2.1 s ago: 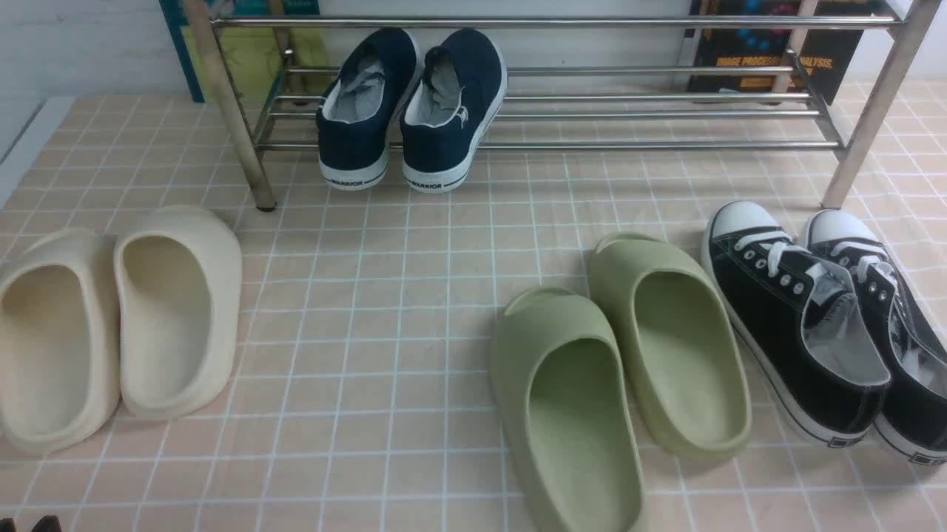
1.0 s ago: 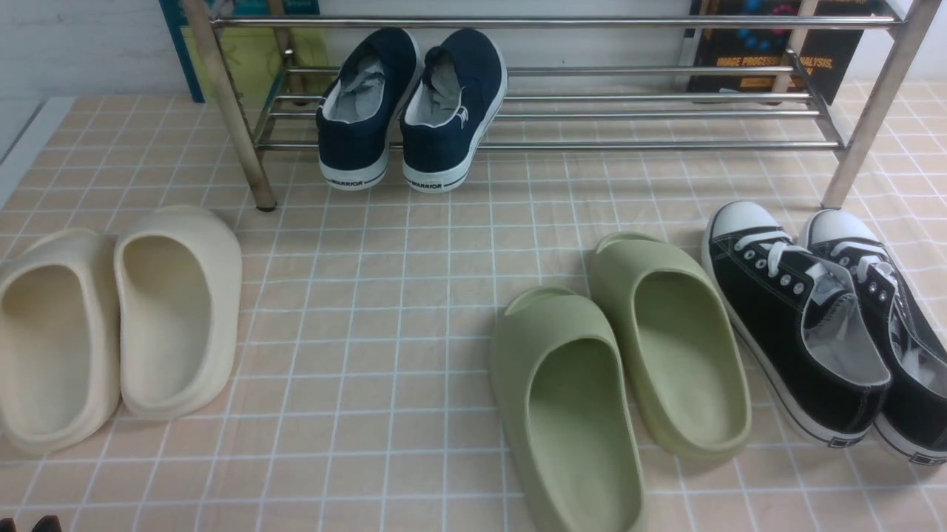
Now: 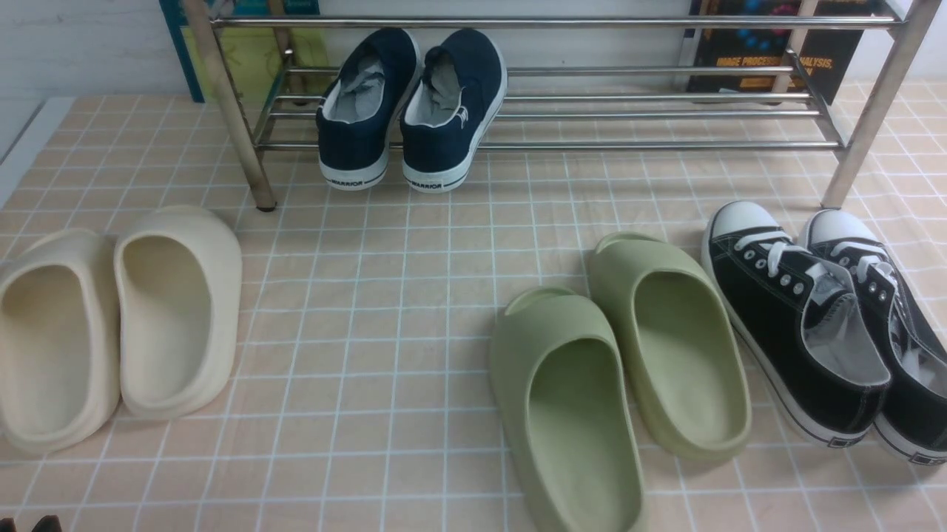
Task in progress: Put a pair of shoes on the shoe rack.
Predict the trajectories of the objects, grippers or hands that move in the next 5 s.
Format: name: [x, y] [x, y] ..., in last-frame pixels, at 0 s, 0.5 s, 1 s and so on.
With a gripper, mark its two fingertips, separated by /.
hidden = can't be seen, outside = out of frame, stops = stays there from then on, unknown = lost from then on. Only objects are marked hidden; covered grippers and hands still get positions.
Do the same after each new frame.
black canvas sneaker: [795, 324] [795, 324] [795, 324] [795, 324] [795, 324] [790, 308] [767, 230] [744, 152] [682, 95] [658, 98] [658, 98]
robot's right gripper: outside outside outside outside [858, 363]/[879, 352] [787, 397]/[817, 381] [807, 288]/[809, 287] [737, 193]/[739, 193] [674, 124]/[675, 123] [652, 117]/[681, 104] [723, 161]/[771, 144]

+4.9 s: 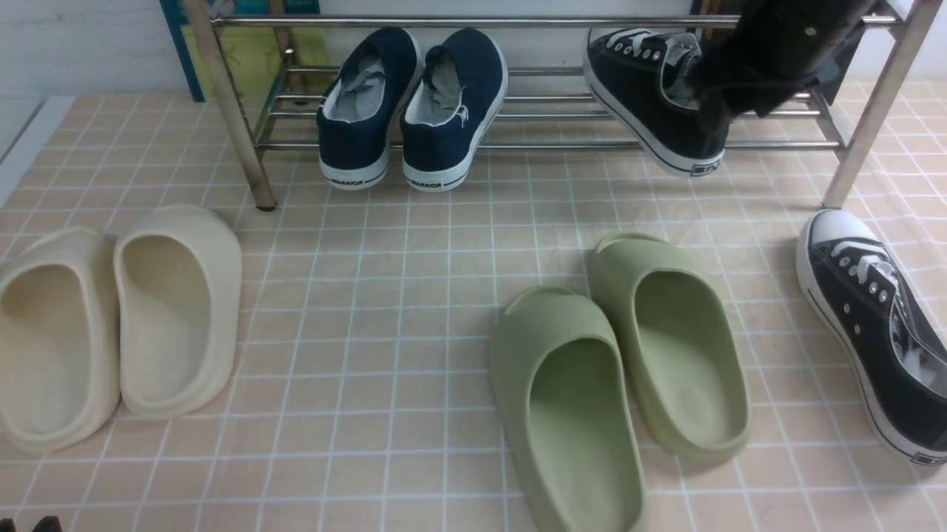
black canvas sneaker: [885, 335] [885, 335] [885, 329] [876, 276] [821, 163] [771, 110] [751, 93] stops
robot's right gripper: [700, 127]/[748, 110] [891, 348]/outside [854, 409]/[896, 401] [868, 325]/[871, 325] [820, 210]/[822, 209] [772, 156]/[774, 155] [744, 127]/[768, 110] [835, 85]/[868, 72] outside outside outside

